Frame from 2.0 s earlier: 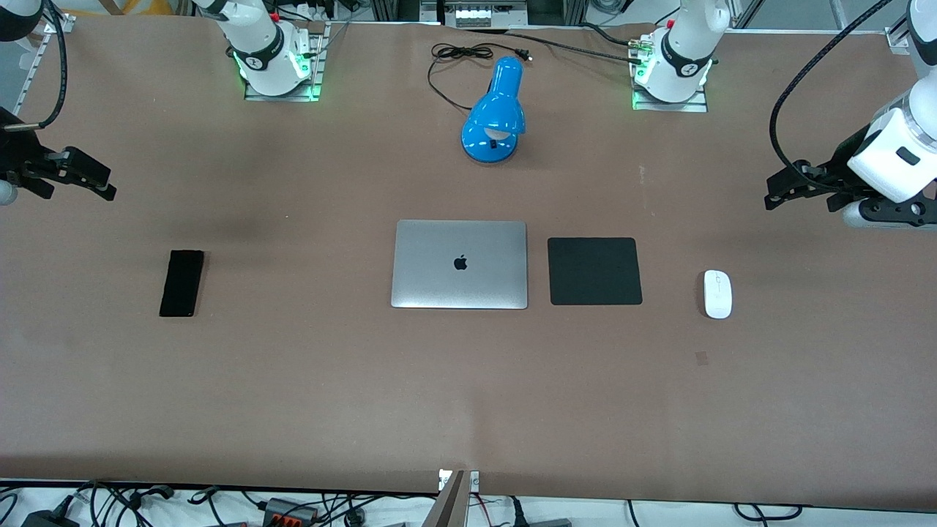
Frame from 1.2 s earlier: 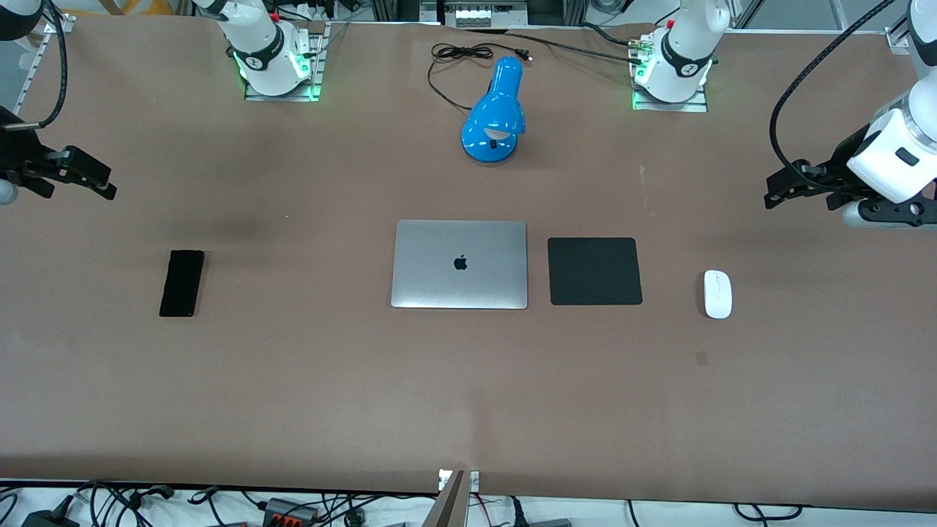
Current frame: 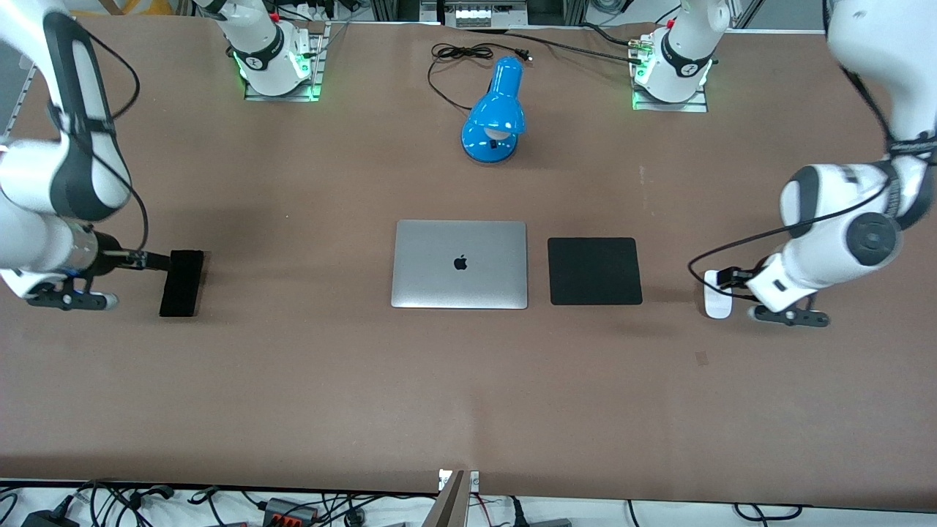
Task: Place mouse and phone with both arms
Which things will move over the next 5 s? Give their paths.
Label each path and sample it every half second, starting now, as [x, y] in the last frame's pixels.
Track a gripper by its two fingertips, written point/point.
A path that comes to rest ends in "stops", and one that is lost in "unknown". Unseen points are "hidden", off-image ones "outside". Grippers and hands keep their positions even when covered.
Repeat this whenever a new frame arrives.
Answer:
black smartphone: [182, 283] [182, 283] [182, 283] [182, 283] [182, 283] [182, 283] [182, 284] [180, 287] [243, 284] [312, 281] [362, 277]
white computer mouse: [717, 293] [717, 293] [718, 292] [714, 282] [631, 272] [600, 271] stops
robot's left gripper: [722, 286]/[765, 291] [698, 298]/[736, 303] [704, 299]/[728, 301] [703, 287]/[729, 291] [612, 277]/[638, 278] [585, 277]/[609, 277] [583, 278]/[616, 277] [619, 283]/[660, 280] [695, 265]/[745, 268] [789, 250]/[848, 254] [797, 236]/[857, 250]
robot's right gripper: [126, 265]/[169, 269] [155, 278]/[191, 283] [160, 276]/[196, 281] [162, 276]/[197, 281] [166, 276]/[201, 283] [168, 277]/[202, 283] [172, 278]/[201, 283] [169, 280]/[199, 284] [236, 288]/[269, 285] [315, 281]/[346, 283] [347, 269]/[377, 273]

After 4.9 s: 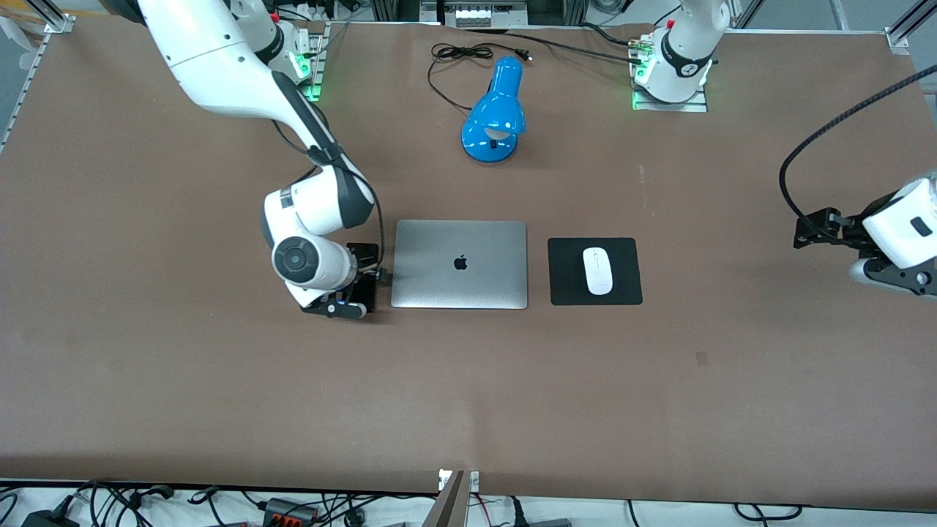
robot's left gripper: [798, 242]/[857, 256] [798, 201]/[859, 212] [797, 178]/[859, 187] [802, 189]/[862, 193] stops
robot's right gripper: [344, 272]/[375, 276] [348, 267]/[379, 271] [350, 266]/[381, 269] [343, 268]/[379, 272] [292, 283]/[335, 289] [208, 289]/[257, 294] [110, 281]/[164, 286] [30, 257]/[91, 260] [38, 227]/[96, 229] [55, 206]/[112, 207] [50, 194]/[108, 194]

